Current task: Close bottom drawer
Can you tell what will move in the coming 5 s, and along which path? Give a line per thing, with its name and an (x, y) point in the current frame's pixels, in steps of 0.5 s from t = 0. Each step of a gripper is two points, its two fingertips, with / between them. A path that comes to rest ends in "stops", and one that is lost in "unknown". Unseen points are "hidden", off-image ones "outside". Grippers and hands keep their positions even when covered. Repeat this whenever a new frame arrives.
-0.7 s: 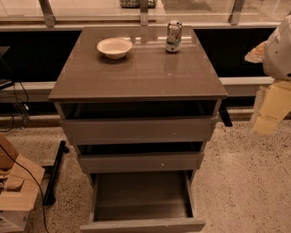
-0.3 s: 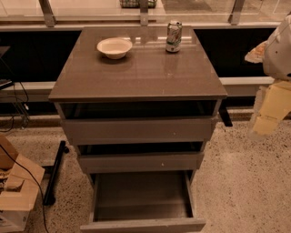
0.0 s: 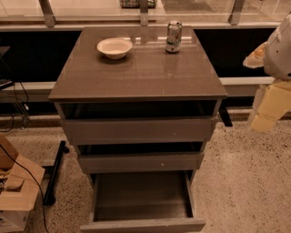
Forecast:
robot gripper with yellow fingers: (244, 64)/(252, 134) (238, 103)/(245, 134) (226, 133)/(230, 146) (212, 152)/(214, 160) (201, 158)/(205, 164) (200, 175)/(203, 180) (195, 188)/(198, 193) (190, 196)/(192, 201) (185, 204)/(187, 208) (182, 205)/(184, 209) (182, 209)/(184, 213)

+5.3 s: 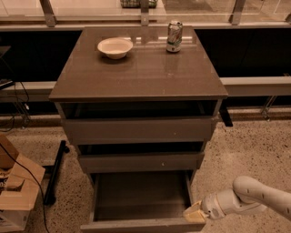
grey drawer: (143, 199) (143, 199) (143, 199) (143, 199) (143, 199) (143, 197) (143, 193) (143, 190) (143, 189) (142, 180) (142, 178)
robot gripper with yellow fingers: (183, 213)/(186, 218) (184, 218)/(186, 222) (181, 220)/(184, 225) (177, 224)/(179, 228) (175, 225)/(177, 230) (173, 225)/(176, 230) (173, 222)/(175, 226) (172, 219)/(174, 223) (171, 217)/(173, 221) (166, 209)/(168, 213) (164, 204)/(165, 208)

